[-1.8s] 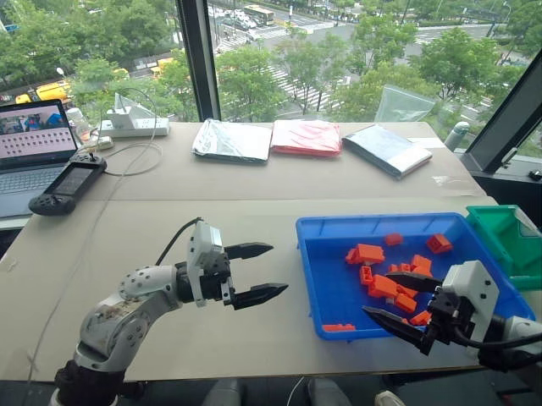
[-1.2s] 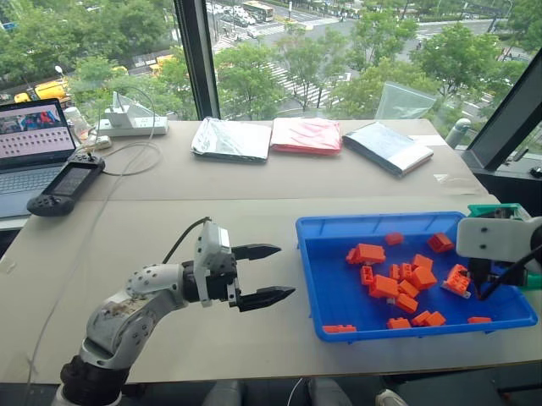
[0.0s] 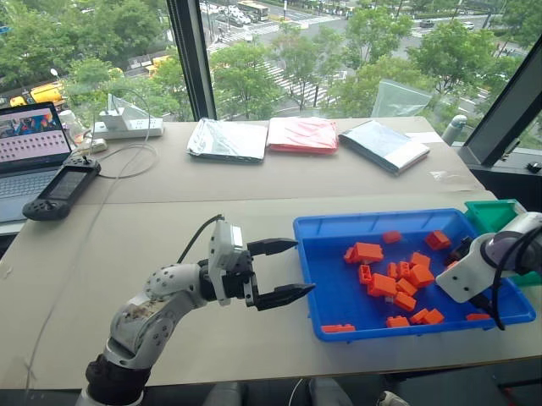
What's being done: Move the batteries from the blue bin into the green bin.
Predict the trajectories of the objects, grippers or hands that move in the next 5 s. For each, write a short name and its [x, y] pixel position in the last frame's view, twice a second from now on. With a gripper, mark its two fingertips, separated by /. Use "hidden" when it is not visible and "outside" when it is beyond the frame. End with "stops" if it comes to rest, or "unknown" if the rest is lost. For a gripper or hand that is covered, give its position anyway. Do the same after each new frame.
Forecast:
grey battery: hidden [450, 283] [450, 283] [450, 283] [450, 283] [450, 283] [450, 283] [449, 283] [453, 275] [483, 244] [517, 219]
large orange block: [456, 275] [460, 243] [423, 239] [411, 237] stops
right gripper: [445, 263]/[460, 282] [454, 244]/[465, 258] [434, 234]/[434, 249] [454, 254]/[444, 274] [456, 262]/[448, 283] [451, 266]/[447, 287] [449, 269]/[444, 289] [448, 273]/[441, 288] [451, 269]/[445, 277] [478, 240]/[472, 248] [502, 218]/[492, 231]

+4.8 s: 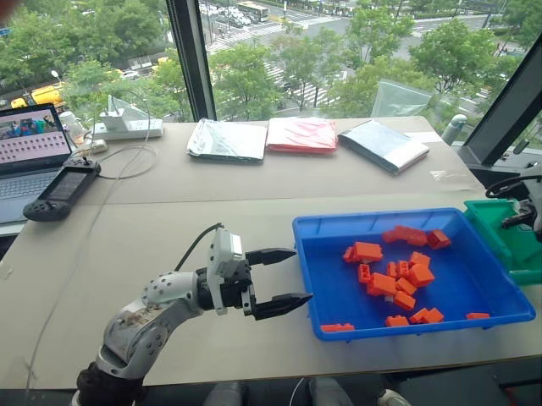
grey battery: [517, 217] [517, 223] [517, 229] [517, 236] [517, 236] hidden hidden [517, 236] [517, 236] [517, 236] hidden
grey battery: [390, 291] [390, 291] [390, 291] [390, 291] hidden [390, 291] [390, 291] [390, 291] [390, 291] [390, 289] [393, 277]
large orange block: [382, 286] [382, 286] [382, 286] [382, 286] [382, 286] [420, 243] [462, 279] hidden hidden hidden hidden
left gripper: [296, 253]/[313, 295] [298, 252]/[314, 294] [299, 250]/[316, 293] [301, 249]/[317, 292] [297, 250]/[314, 290] [296, 248]/[313, 290] [295, 246]/[311, 289] [295, 244]/[312, 285] stops
right gripper: [511, 216]/[502, 225] [477, 230]/[465, 247] [436, 250]/[422, 276] [394, 271]/[378, 304] [390, 277]/[377, 297] [425, 235]/[412, 252] [435, 255]/[432, 264] [391, 269]/[377, 302] [394, 277]/[384, 309] [392, 276]/[381, 302] [395, 266]/[384, 288]

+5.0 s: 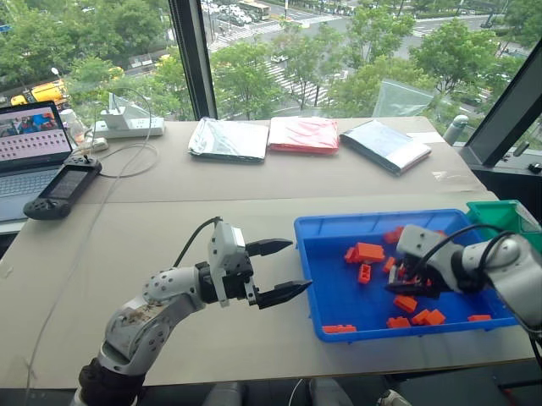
grey battery: hidden hidden hidden hidden hidden hidden [370, 256] [370, 256] [370, 256] [370, 257] [386, 240]
large orange block: [368, 253] [368, 253] [368, 253] [368, 253] [368, 252] [372, 241] [391, 234] [447, 258] hidden hidden hidden
small orange block: [365, 274] [365, 274] [363, 273] [361, 271] [362, 272] [364, 272] [364, 272] [363, 271] [368, 276] [368, 283] [369, 284]
right gripper: [395, 266]/[384, 288] [511, 207]/[520, 221] [459, 216]/[464, 238] [398, 228]/[386, 257] [375, 231]/[361, 259] [376, 226]/[363, 249] [392, 222]/[385, 237] [426, 234]/[424, 246] [379, 236]/[357, 258] [371, 246]/[357, 265] [383, 236]/[373, 243]

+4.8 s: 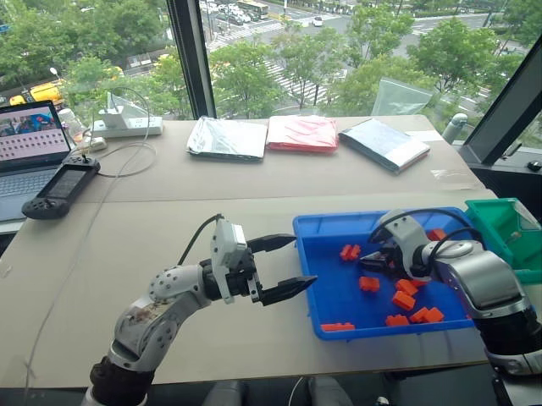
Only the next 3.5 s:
grey battery: [370, 257] [410, 213] hidden hidden hidden hidden hidden hidden
left gripper: [296, 237]/[318, 277] [296, 238]/[317, 277] [300, 239]/[319, 279] [299, 238]/[318, 278] [298, 236]/[316, 277] [284, 216]/[307, 245] [269, 197]/[299, 213] [240, 181]/[276, 184]
right gripper: [369, 252]/[358, 261] [405, 211]/[395, 217] [506, 214]/[510, 227] [501, 201]/[515, 227] [431, 211]/[397, 233] [438, 204]/[404, 217] [445, 196]/[411, 201] [445, 194]/[412, 196]

